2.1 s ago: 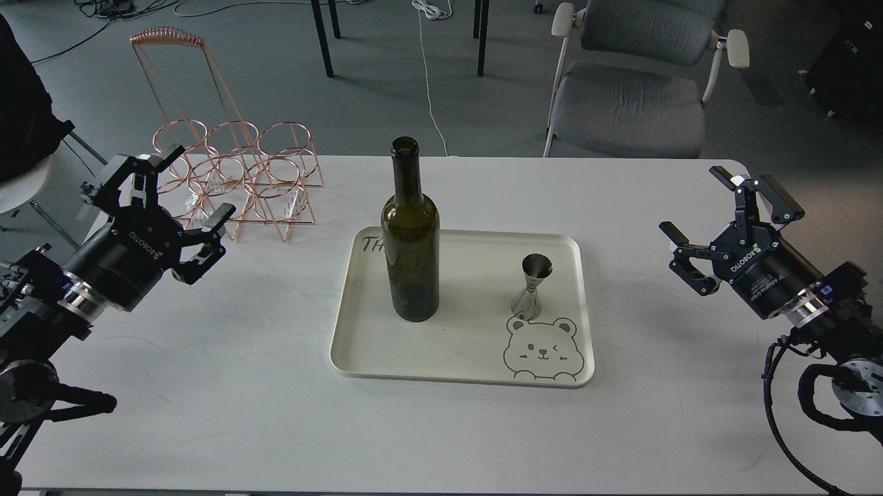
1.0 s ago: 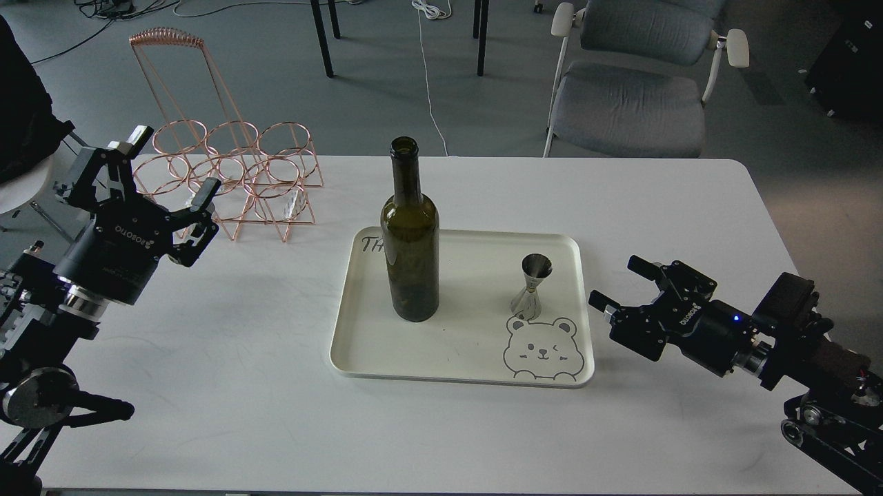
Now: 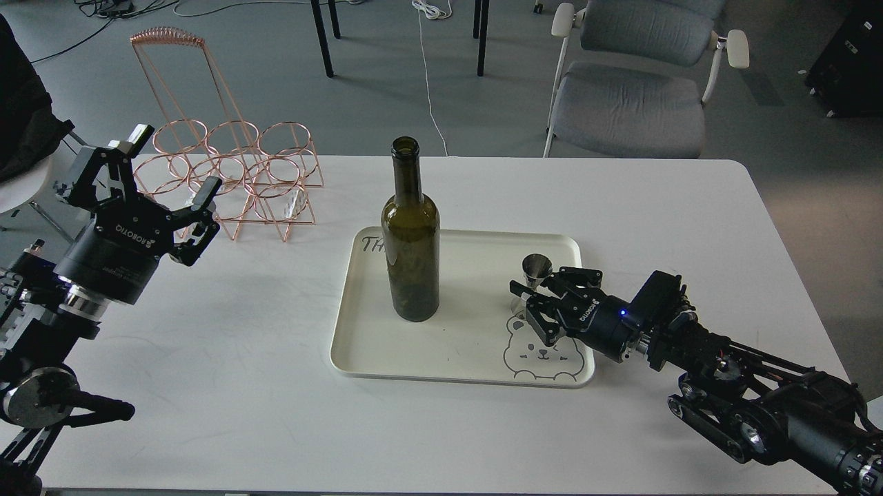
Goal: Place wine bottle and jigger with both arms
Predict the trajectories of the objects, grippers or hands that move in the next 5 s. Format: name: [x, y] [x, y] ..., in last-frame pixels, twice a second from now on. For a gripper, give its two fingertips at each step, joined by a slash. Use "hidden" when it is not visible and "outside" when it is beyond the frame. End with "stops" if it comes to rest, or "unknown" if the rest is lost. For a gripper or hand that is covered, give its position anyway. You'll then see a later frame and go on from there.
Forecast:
steel jigger: [530, 287] [542, 259] [667, 255] [710, 258] [708, 263] [706, 270] stops
robot's left gripper: [148, 127]/[213, 174] [149, 125]/[214, 173] [149, 124]/[215, 172] [151, 125]/[217, 173] [151, 124]/[217, 172] [153, 125]/[219, 173] [153, 124]/[219, 172] [152, 120]/[218, 168] [176, 119]/[232, 169] [269, 123]/[270, 142] [414, 214]/[380, 160]
robot's right gripper: [513, 286]/[520, 279] [517, 258]/[520, 254] [642, 223]/[646, 221] [692, 226]/[698, 225] [688, 239]/[705, 236] [679, 247]/[720, 240] [711, 288]/[756, 275] [738, 229]/[768, 238] [755, 43]/[712, 105] [720, 79]/[662, 132] [724, 79]/[666, 132]

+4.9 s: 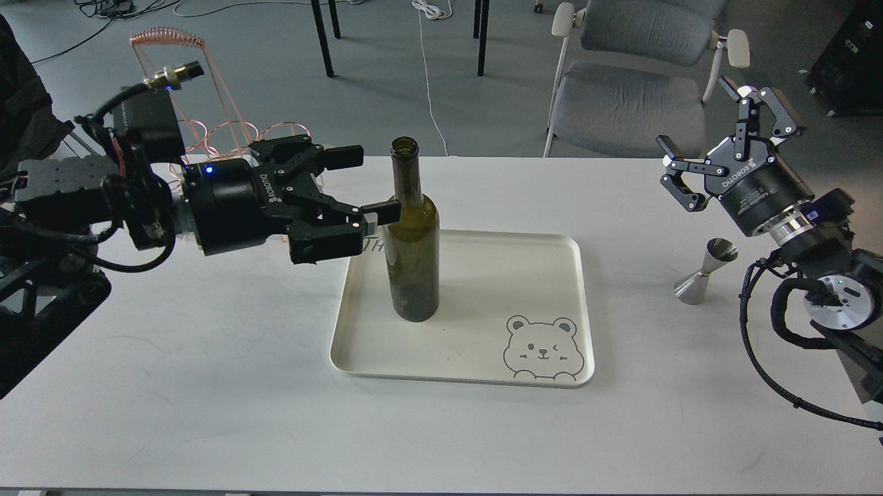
dark green wine bottle: [411, 240] [411, 240] [411, 240] [413, 239] [411, 201] [251, 176] [244, 136] [250, 79] [246, 82] [242, 86] [238, 92]
robot's left gripper: [403, 208]/[368, 157] [419, 203]/[384, 152] [444, 194]/[412, 153] [444, 166]/[440, 161] [439, 86]/[435, 81] [260, 76]/[254, 71] outside outside outside outside outside

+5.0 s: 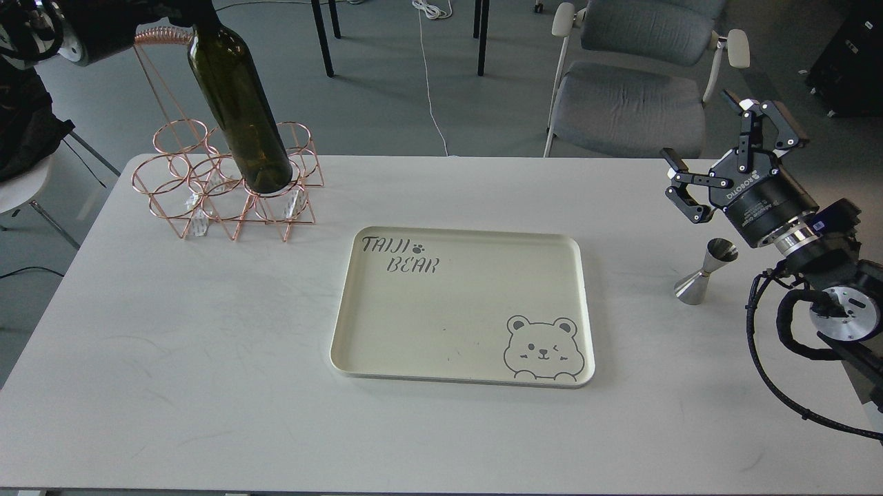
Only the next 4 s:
dark green wine bottle: [237, 92] [246, 92] [244, 98] [249, 109] [254, 122] [260, 135] [263, 145] [261, 152] [259, 154]
robot's left gripper: outside outside outside outside [255, 15]/[247, 12] [257, 38]/[246, 35] [268, 52]/[248, 45] [272, 51]/[225, 35] outside

